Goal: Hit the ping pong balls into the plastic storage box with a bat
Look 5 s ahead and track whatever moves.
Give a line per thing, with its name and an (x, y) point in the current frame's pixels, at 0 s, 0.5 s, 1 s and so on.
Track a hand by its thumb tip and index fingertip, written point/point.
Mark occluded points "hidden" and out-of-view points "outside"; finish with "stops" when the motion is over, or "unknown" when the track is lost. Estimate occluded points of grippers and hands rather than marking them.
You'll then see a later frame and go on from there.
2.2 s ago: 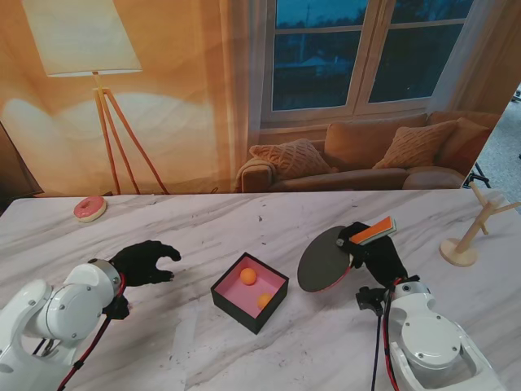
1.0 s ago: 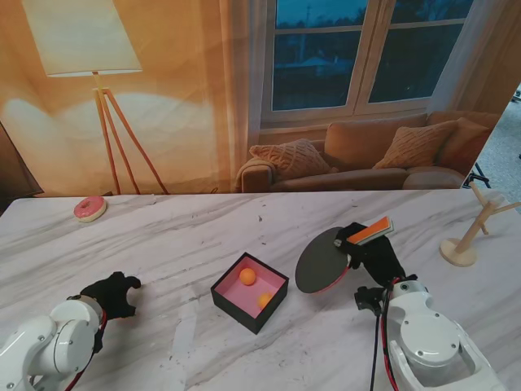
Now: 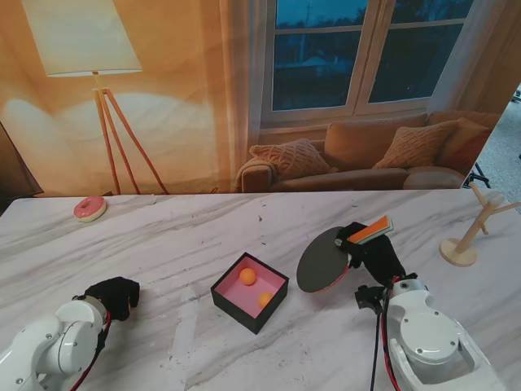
orange ping pong ball: hidden hidden (151, 257) (177, 241) (219, 220) (251, 211) (276, 206) (297, 205) (311, 213) (306, 236) (244, 282)
left robot hand: (126, 315)/(134, 304) (126, 312)/(134, 300) (144, 283)/(153, 273) (180, 252)/(189, 243) (222, 230)/(231, 222) (254, 221)/(263, 212) (278, 216)/(288, 206) (299, 214)/(309, 205) (315, 221)/(324, 211) (321, 227)/(330, 218) (312, 223)/(319, 214)

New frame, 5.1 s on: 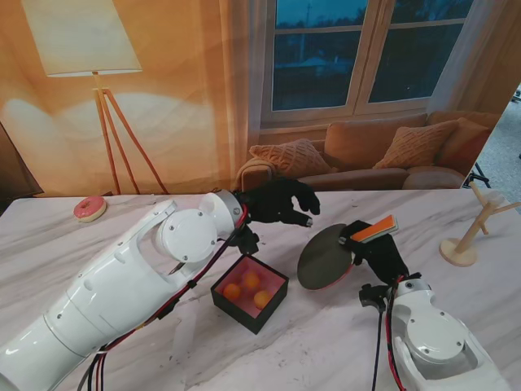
table tennis bat: (338, 250) (337, 246) (331, 238) (324, 231) (320, 228) (322, 227) (325, 230) (329, 237) (332, 247) (332, 252) (333, 252)
orange ping pong ball: (252, 280) (245, 284) stops
left robot hand: (310, 222)/(317, 213) (277, 225)/(283, 215) (248, 233)/(254, 221) (228, 246)/(232, 232) (220, 256)/(223, 243) (217, 260)/(220, 247) (216, 260)/(218, 247) stops
right robot hand: (341, 239)/(344, 231) (338, 236)/(342, 227) (332, 227)/(335, 218) (325, 222)/(325, 213) (324, 223)/(320, 210) (329, 222)/(330, 200) (339, 225)/(344, 203) (351, 232)/(357, 215) (361, 242)/(365, 231) (363, 251)/(366, 241) (361, 249)/(365, 241)

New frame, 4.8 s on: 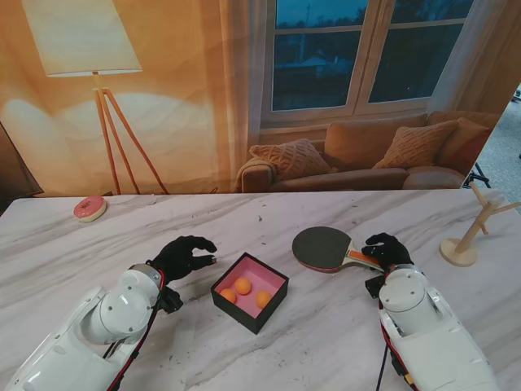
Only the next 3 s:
left robot hand: (215, 260)/(215, 250) (215, 260)/(216, 250) (215, 256)/(217, 247) (223, 247)/(225, 227) (230, 244)/(233, 219) (233, 245)/(235, 217) (229, 247)/(233, 218)
right robot hand: (363, 250)/(366, 242) (358, 248)/(363, 239) (353, 242)/(357, 227) (333, 240)/(334, 218) (314, 251)/(309, 219) (309, 254)/(304, 218) (308, 254)/(303, 218)

